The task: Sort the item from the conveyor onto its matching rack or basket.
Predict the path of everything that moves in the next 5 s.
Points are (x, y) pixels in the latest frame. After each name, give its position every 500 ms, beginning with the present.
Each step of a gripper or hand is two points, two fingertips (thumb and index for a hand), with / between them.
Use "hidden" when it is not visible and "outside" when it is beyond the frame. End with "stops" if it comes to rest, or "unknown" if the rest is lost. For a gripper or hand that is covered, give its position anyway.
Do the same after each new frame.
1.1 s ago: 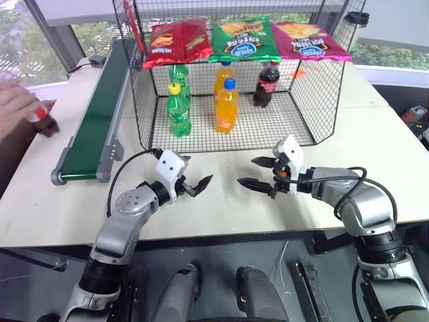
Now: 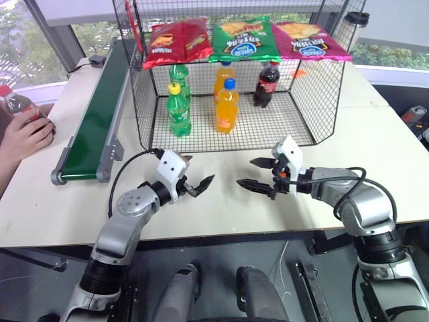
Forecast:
cola bottle with red cap: (28, 113) (56, 89) (91, 58) (110, 45) (104, 59) (96, 75) (85, 95) (72, 122) (62, 150) (58, 109) (169, 143)
left gripper: (192, 156)/(214, 174) (192, 156)/(214, 174) (191, 155)/(213, 174) (168, 150)/(194, 166) (95, 144)/(132, 151) (60, 151)/(97, 150) (48, 152)/(85, 149) (54, 149)/(92, 146) (60, 152)/(99, 154) (67, 115)/(104, 121) (169, 150)/(193, 167)
right gripper: (249, 161)/(236, 181) (248, 161)/(235, 182) (247, 162)/(234, 182) (238, 159)/(227, 183) (217, 145)/(207, 176) (217, 151)/(207, 180) (217, 153)/(207, 181) (217, 153)/(206, 181) (219, 153)/(208, 181) (221, 150)/(210, 177) (224, 135)/(209, 161)
hand on the left: (20, 115)/(37, 110) (37, 85)/(55, 85) (58, 47)/(78, 53) (8, 54)/(24, 56) outside outside outside outside outside outside outside

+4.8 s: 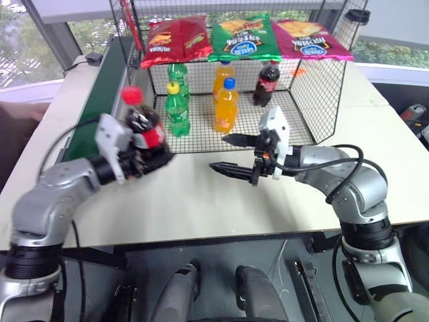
cola bottle with red cap: (145, 131) (204, 162) (222, 159) (226, 155) (231, 147) (241, 129) (254, 122) (268, 115) (270, 111) stops
left gripper: (146, 139)/(174, 154) (203, 168)/(221, 185) (219, 166)/(237, 181) (219, 164)/(237, 181) (210, 160)/(228, 180) (199, 160)/(219, 181) (194, 158)/(217, 174) (189, 155)/(215, 168) (188, 155)/(214, 166) (187, 155)/(213, 167) (188, 156)/(213, 169)
right gripper: (221, 138)/(208, 165) (227, 131)/(210, 155) (228, 126)/(210, 150) (228, 128)/(217, 142) (236, 120)/(225, 131) (248, 104)/(237, 111) (260, 98)/(250, 105) (273, 92)/(263, 99) (281, 86)/(263, 94) (295, 93)/(269, 105) (258, 145)/(241, 163)

